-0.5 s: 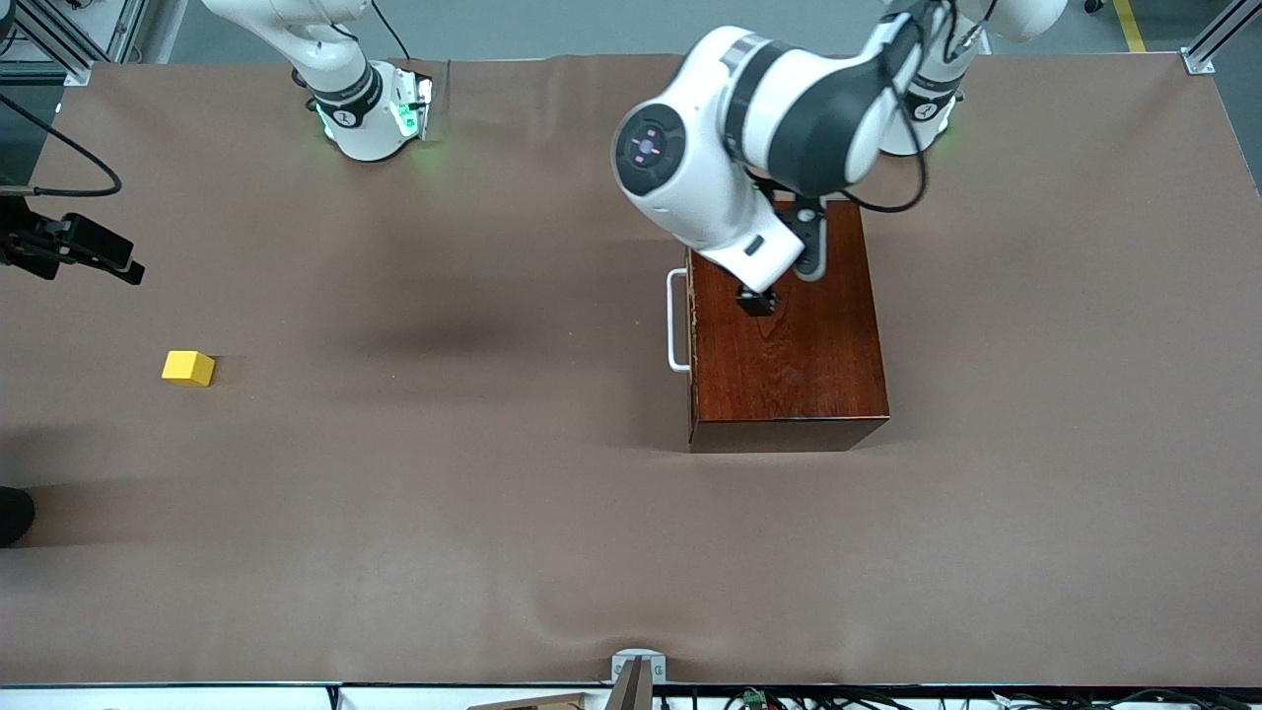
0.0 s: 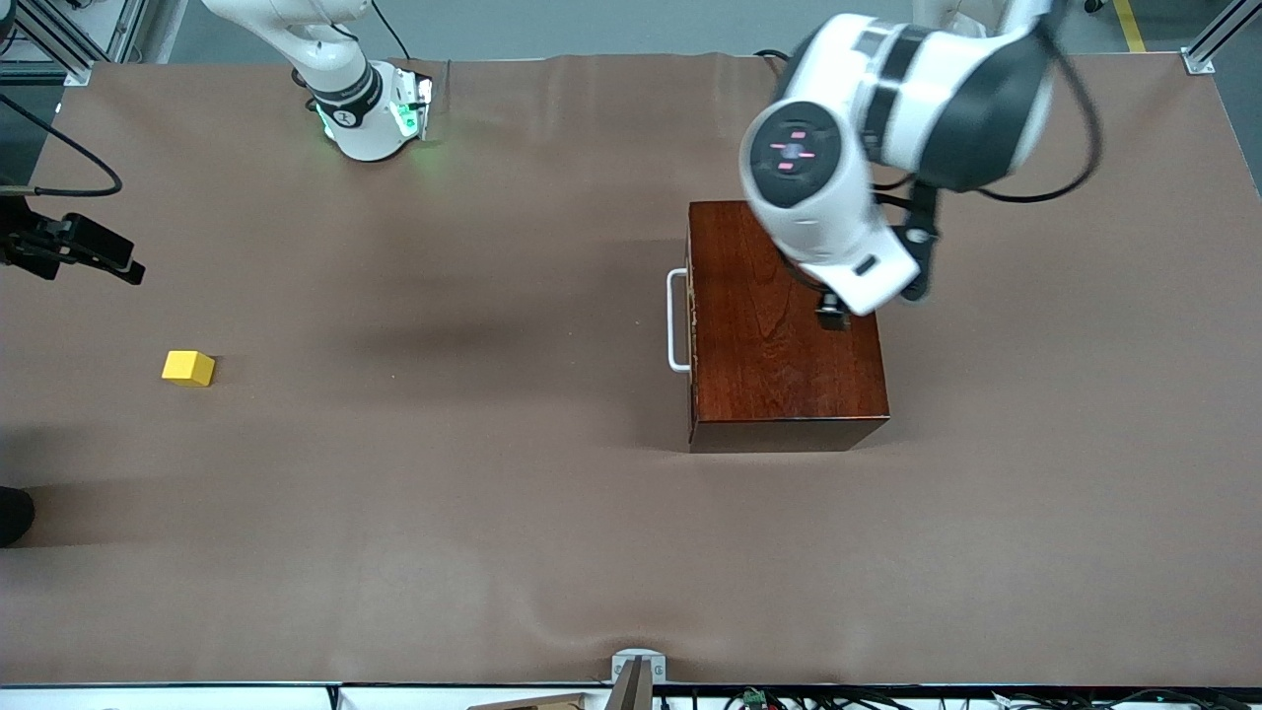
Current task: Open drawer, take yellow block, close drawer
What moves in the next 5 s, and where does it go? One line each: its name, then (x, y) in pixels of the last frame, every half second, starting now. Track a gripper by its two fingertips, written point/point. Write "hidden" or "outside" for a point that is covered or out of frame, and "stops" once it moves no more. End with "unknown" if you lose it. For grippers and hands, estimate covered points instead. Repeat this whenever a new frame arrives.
robot's left gripper: (843, 310)/(851, 239) (933, 319)/(960, 248) (1013, 316)/(1056, 251) (1055, 303)/(1111, 246) (1107, 285)/(1172, 238) (1135, 251)/(1211, 221) (1116, 243)/(1195, 228) (1104, 240)/(1185, 231) (1094, 244)/(1179, 242) (1055, 240)/(1139, 243) (1056, 232)/(1141, 235)

